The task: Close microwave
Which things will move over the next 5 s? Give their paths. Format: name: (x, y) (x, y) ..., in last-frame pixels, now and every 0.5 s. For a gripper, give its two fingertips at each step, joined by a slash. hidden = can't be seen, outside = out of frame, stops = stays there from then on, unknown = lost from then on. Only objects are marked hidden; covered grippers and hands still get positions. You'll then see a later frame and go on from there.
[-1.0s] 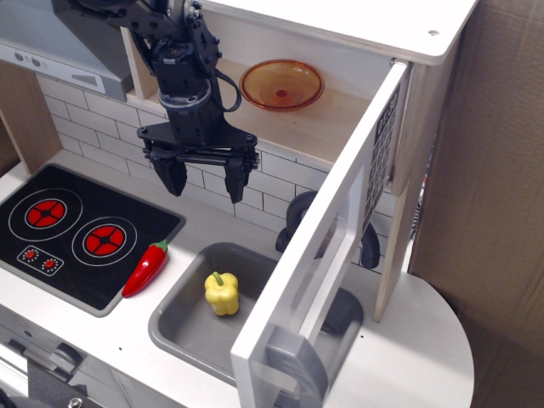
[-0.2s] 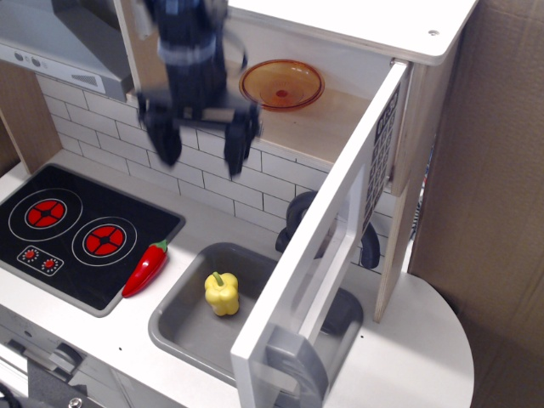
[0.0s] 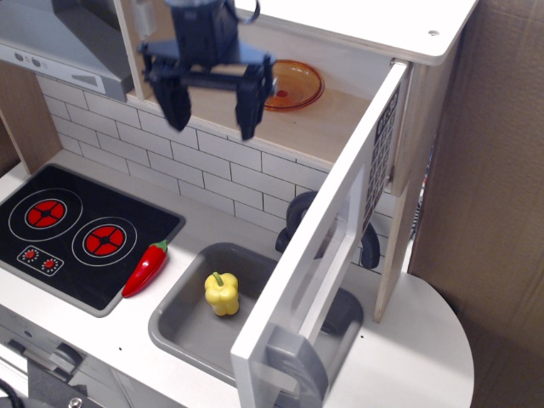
white microwave door: (324, 252) (324, 252) (324, 252) (324, 252) (321, 252) (278, 195) (235, 138) (235, 138) (235, 138) (237, 121) (243, 105)
black robot gripper: (179, 130)/(247, 139) (227, 80)/(306, 83) (289, 54)/(376, 58) (314, 88)/(399, 95) (305, 123)/(387, 138) (243, 92)/(322, 108) (181, 60)/(257, 79) (195, 126)/(275, 135) (224, 179)/(300, 185) (219, 166)/(289, 169) (190, 171)/(257, 177)

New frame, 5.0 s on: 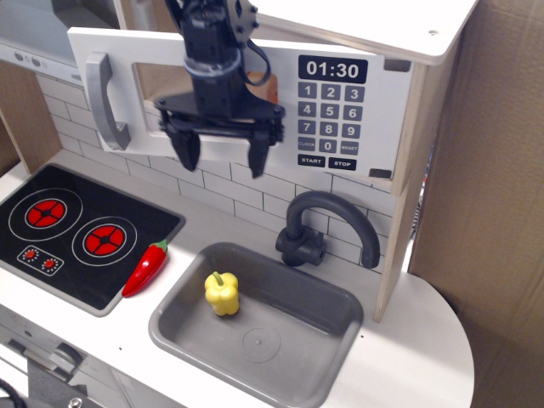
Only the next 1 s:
white microwave door: (243, 105) (254, 89) (262, 81)
black robot gripper: (190, 171)/(257, 177) (198, 142)/(259, 150) (205, 126)/(263, 133)

